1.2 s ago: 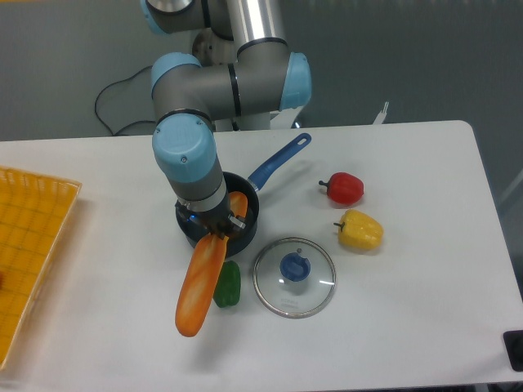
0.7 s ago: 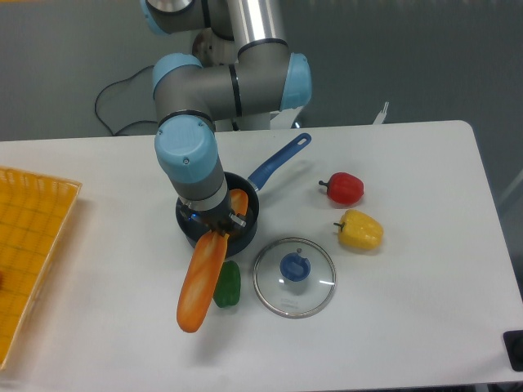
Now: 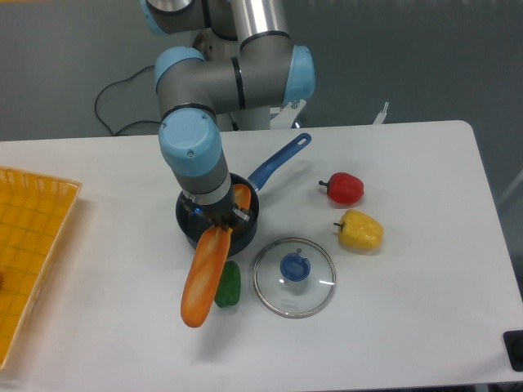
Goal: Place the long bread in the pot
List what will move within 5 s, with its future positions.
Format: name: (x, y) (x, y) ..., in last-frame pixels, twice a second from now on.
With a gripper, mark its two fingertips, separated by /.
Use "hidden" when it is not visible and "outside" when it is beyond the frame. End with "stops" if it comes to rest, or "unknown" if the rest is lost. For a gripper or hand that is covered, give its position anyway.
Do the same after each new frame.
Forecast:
long orange bread: (213, 253) (215, 240) (225, 214) (232, 194) (237, 184) (242, 173) (241, 172) (236, 177) (232, 181) (235, 185) (236, 188)
gripper: (224, 225)/(224, 225) (222, 214)/(222, 214) (239, 188)/(239, 188) (244, 172)/(244, 171) (259, 152)/(259, 152) (259, 151)/(258, 150) (255, 155)/(254, 154) (248, 161)/(247, 160) (245, 165)/(243, 162) (252, 179)/(231, 154) (253, 185)/(226, 154)

